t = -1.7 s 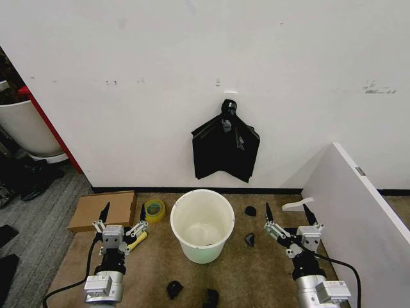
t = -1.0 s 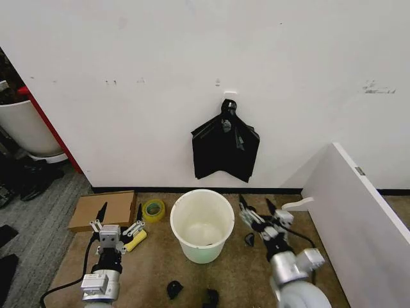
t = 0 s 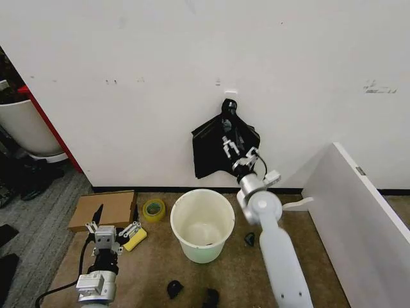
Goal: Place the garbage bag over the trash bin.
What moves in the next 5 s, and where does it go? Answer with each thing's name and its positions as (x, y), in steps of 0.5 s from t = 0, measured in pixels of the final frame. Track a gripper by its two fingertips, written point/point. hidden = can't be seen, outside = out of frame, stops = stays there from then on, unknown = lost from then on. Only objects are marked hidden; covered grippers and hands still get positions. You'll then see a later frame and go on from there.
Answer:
black garbage bag: (225, 144) (225, 144) (225, 144) (225, 144) (225, 145) (224, 146) (227, 153) (226, 161) (225, 162) (225, 157) (227, 153)
robot's left gripper: (104, 205)/(135, 205) (104, 206)/(136, 205) (104, 206)/(136, 205) (104, 206)/(136, 205) (106, 206)/(137, 206) (109, 205)/(140, 205) (109, 204)/(140, 204) (109, 204)/(140, 203) (108, 203)/(139, 203) (109, 203)/(140, 203) (131, 186)/(160, 192)
robot's right gripper: (230, 145)/(224, 132) (232, 131)/(225, 117) (234, 125)/(229, 115) (231, 123)/(230, 120) (223, 133)/(223, 133) (223, 153)/(223, 153) (225, 185)/(225, 185) (222, 206)/(222, 206) (211, 229)/(210, 229) (211, 226)/(210, 227) (229, 214)/(226, 215)

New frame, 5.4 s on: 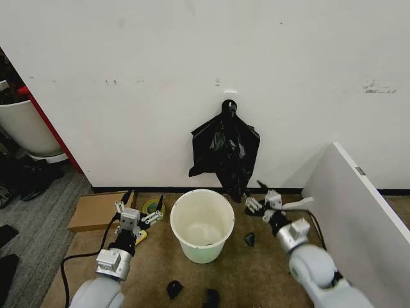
robot's left gripper: (133, 188)/(161, 195) (130, 193)/(159, 199) (130, 195)/(159, 201) (141, 184)/(169, 193) (140, 181)/(168, 190) (140, 182)/(168, 191) (141, 182)/(168, 190) (157, 174)/(183, 185) (180, 172)/(203, 182) (185, 163)/(208, 171) (196, 160)/(212, 165)
robot's right gripper: (257, 183)/(244, 187) (254, 174)/(236, 182) (248, 172)/(241, 175) (240, 172)/(240, 172) (250, 170)/(245, 172) (250, 171)/(242, 175) (245, 174)/(245, 174) (237, 165)/(237, 165) (231, 166)/(231, 166) stops

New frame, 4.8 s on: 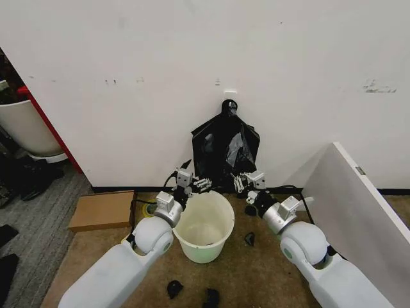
black garbage bag: (225, 152) (225, 152) (224, 152) (213, 161) (211, 188) (207, 189) (209, 184) (205, 201) (203, 209) (204, 211) (205, 216)
robot's left gripper: (192, 160)/(212, 168) (200, 161)/(208, 164) (200, 161)/(200, 161) (186, 158)/(187, 158) (194, 166)/(194, 166) (186, 164)/(187, 164) (186, 166)/(186, 166) (182, 192)/(182, 192) (181, 205)/(181, 205) (180, 208)/(180, 208) (176, 213)/(176, 213)
robot's right gripper: (229, 166)/(229, 166) (230, 166)/(230, 166) (231, 165)/(231, 165) (229, 173)/(229, 173) (224, 177)/(224, 177) (225, 166)/(225, 166) (223, 174)/(223, 174) (225, 202)/(225, 202) (228, 220)/(228, 220) (232, 223)/(232, 223) (240, 232)/(240, 232)

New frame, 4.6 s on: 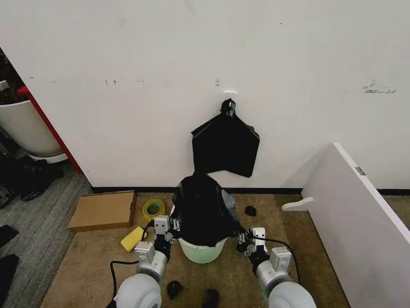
black garbage bag: (204, 211) (205, 218) (205, 224) (204, 228) (201, 228) (200, 231) (199, 234) (188, 236) (198, 234) stops
robot's left gripper: (179, 208)/(179, 208) (175, 217)/(175, 217) (169, 236)/(170, 236) (166, 244)/(166, 244) (162, 235)/(162, 235) (156, 244)/(169, 245) (131, 242)/(156, 241) (115, 229)/(140, 227) (127, 234)/(152, 232) (134, 229)/(159, 231) (133, 233)/(158, 233)
robot's right gripper: (236, 224)/(235, 224) (240, 233)/(240, 233) (241, 239)/(241, 239) (240, 240)/(240, 240) (235, 234)/(235, 234) (244, 240)/(231, 245) (251, 244)/(227, 252) (259, 241)/(235, 250) (276, 230)/(251, 237) (245, 208)/(221, 224) (220, 202)/(202, 225)

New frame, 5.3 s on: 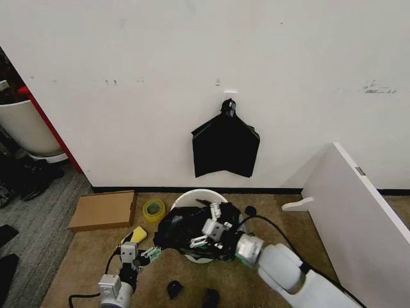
robot's left gripper: (134, 232)/(159, 233) (135, 232)/(160, 233) (138, 233)/(164, 235) (136, 231)/(161, 234) (138, 234)/(163, 238) (136, 235)/(163, 237) (134, 239)/(161, 239) (130, 244)/(158, 241) (126, 244)/(154, 241) stops
robot's right gripper: (194, 203)/(180, 229) (180, 209)/(171, 235) (169, 201)/(159, 226) (168, 195)/(159, 221) (161, 199)/(147, 228) (209, 167)/(188, 182) (230, 169)/(214, 178) (223, 182)/(210, 193) (217, 189)/(209, 200) (214, 196)/(212, 199) (213, 198)/(212, 198)

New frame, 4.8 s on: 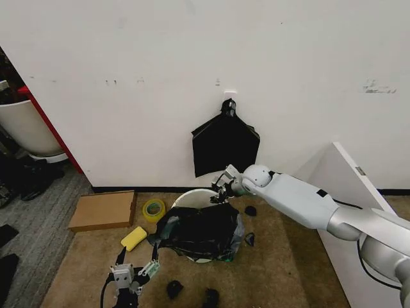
black garbage bag: (199, 232) (203, 229) (207, 225) (205, 223) (201, 227) (200, 228) (200, 227) (205, 225) (211, 227) stops
white trash bin: (202, 225) (207, 221) (213, 217) (213, 216) (212, 221) (211, 225) (212, 228) (217, 228) (223, 228) (226, 228) (226, 228)
robot's left gripper: (127, 247)/(155, 243) (126, 246)/(154, 243) (129, 245)/(157, 241) (132, 242)/(160, 239) (134, 240)/(161, 238) (138, 239)/(165, 238) (137, 239)/(164, 238) (140, 239)/(167, 238) (143, 236)/(171, 236) (159, 231)/(186, 235) (183, 219)/(207, 221)
robot's right gripper: (213, 199)/(213, 199) (216, 195)/(216, 195) (231, 197)/(231, 197) (237, 197)/(237, 197) (239, 209)/(239, 209) (242, 218)/(242, 218) (239, 222)/(239, 222) (247, 218)/(238, 217) (255, 218)/(235, 214) (276, 201)/(252, 197) (281, 205)/(257, 202)

